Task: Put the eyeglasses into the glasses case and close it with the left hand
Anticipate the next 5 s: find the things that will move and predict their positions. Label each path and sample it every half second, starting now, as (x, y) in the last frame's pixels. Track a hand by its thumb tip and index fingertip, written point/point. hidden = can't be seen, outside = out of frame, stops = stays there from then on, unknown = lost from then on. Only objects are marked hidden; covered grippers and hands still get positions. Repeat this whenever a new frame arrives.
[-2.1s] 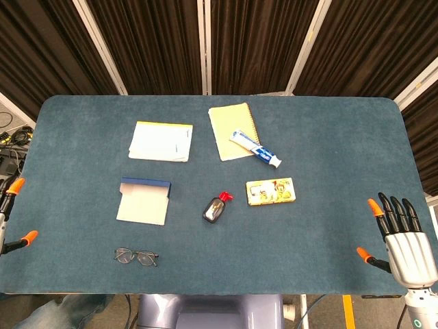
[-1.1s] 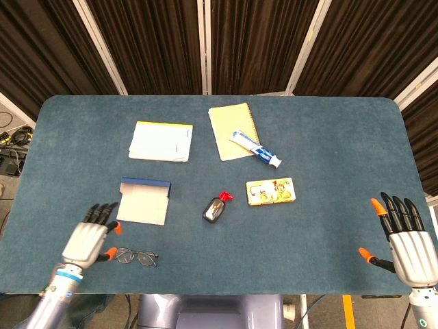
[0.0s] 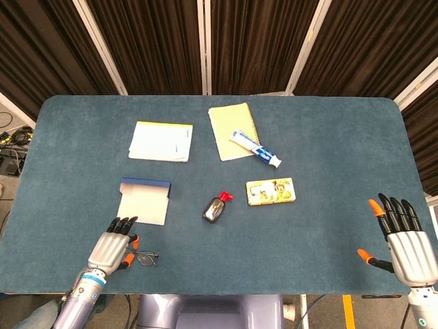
thin-framed eyeglasses: (136, 257) (136, 257) (136, 258) (136, 245) (138, 220) (138, 201) (140, 193) (144, 192) (145, 192) stops
left robot hand: (132, 255)/(136, 247) (133, 256)/(136, 249) (136, 257)/(136, 254) (135, 245)/(136, 242) (136, 221)/(138, 218) (138, 201)/(138, 198) (138, 192)/(139, 190) (140, 196)/(146, 168) (144, 194)/(151, 157) (148, 188)/(155, 153) (143, 190)/(150, 154)

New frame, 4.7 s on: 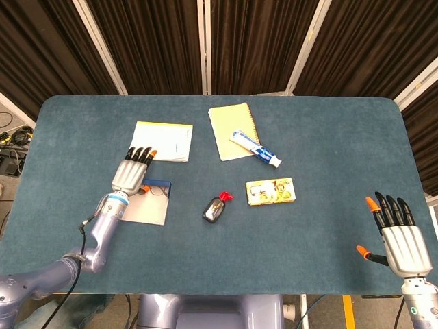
blue glasses case: (144, 201) (144, 201) (144, 201) (144, 201) (144, 201) (144, 201) (144, 201) (144, 200) (145, 197) (146, 192) (146, 191)
left robot hand: (149, 187)/(156, 151) (138, 193)/(146, 155) (135, 214)/(146, 176) (136, 224)/(149, 186) (138, 225)/(151, 186) (140, 224)/(152, 186) (140, 224)/(153, 186) (140, 223)/(152, 186) (139, 219)/(150, 185) (141, 212)/(150, 188) (140, 208)/(146, 196)

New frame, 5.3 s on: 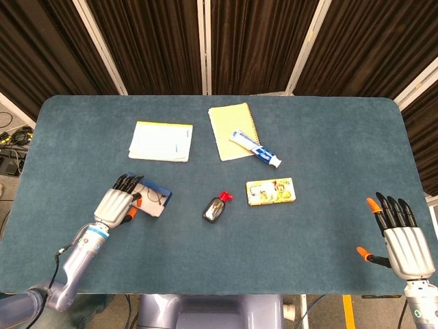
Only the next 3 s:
thin-framed eyeglasses: (146, 191) (137, 205) (133, 214) hidden hidden hidden hidden
blue glasses case: (146, 194) (138, 205) (136, 211) stops
left robot hand: (136, 208)/(139, 205) (126, 211)/(129, 208) (127, 213)/(132, 203) (129, 216)/(139, 190) (126, 221)/(140, 184) (130, 220)/(142, 195) (128, 221)/(141, 190)

